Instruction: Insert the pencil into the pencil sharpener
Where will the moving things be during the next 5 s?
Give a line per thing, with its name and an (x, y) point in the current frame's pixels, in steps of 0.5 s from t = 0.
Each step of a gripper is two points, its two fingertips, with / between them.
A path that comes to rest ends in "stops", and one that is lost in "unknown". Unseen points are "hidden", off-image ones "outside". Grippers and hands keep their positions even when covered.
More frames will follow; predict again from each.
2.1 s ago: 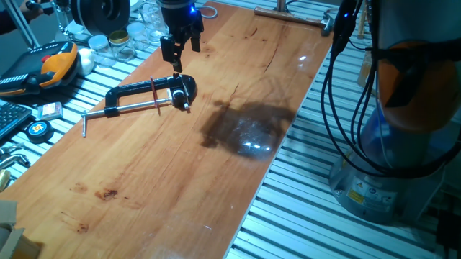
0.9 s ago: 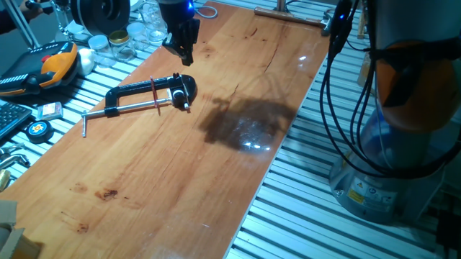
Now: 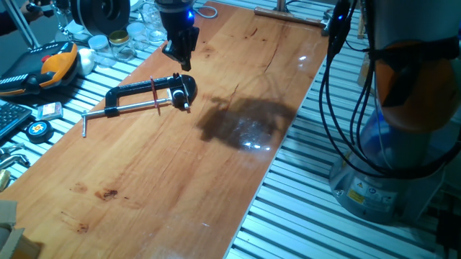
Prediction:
gripper: (185, 68)/(185, 68) (180, 67)/(180, 67) (174, 62)/(174, 62) (172, 63)/(172, 63) (167, 65)/(167, 65) stops

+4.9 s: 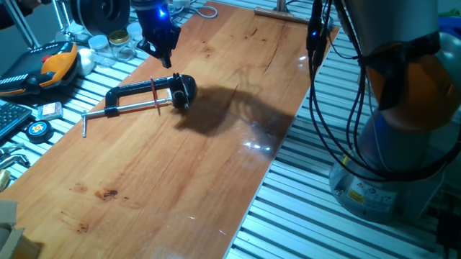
gripper: (167, 65)/(167, 65) (163, 67)/(163, 67) (158, 71)/(158, 71) (155, 71)/(155, 71) (153, 71)/(153, 71) (152, 73)/(152, 73) (152, 75)/(152, 75) (153, 78)/(153, 78) (153, 80)/(153, 80) (154, 82)/(154, 82) (155, 84)/(155, 84)

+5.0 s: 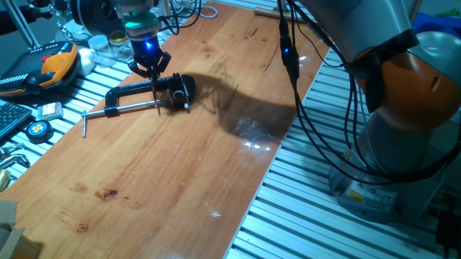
gripper: (155, 84)/(155, 84) (155, 84)/(155, 84) (155, 84)/(155, 84) (155, 84)/(155, 84) (154, 83)/(154, 83) (152, 84)/(154, 83) (150, 85)/(154, 84) (147, 87)/(156, 84) (147, 88)/(155, 86) (147, 91)/(156, 88) (148, 92)/(157, 90)

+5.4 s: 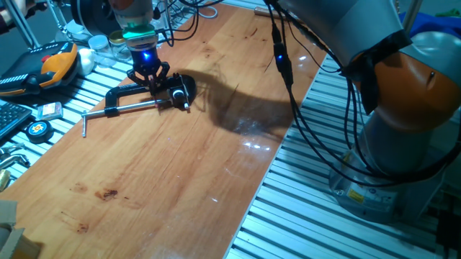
red pencil: (155, 96) (156, 95) (157, 92) (157, 83) (157, 77) (158, 74) (160, 71) (163, 65) stops
gripper: (150, 93)/(156, 92) (152, 93)/(154, 93) (152, 91)/(154, 90) (153, 82)/(155, 82) (153, 78)/(155, 78) (156, 74)/(158, 74) (158, 71)/(160, 71) (160, 67)/(162, 67) stops

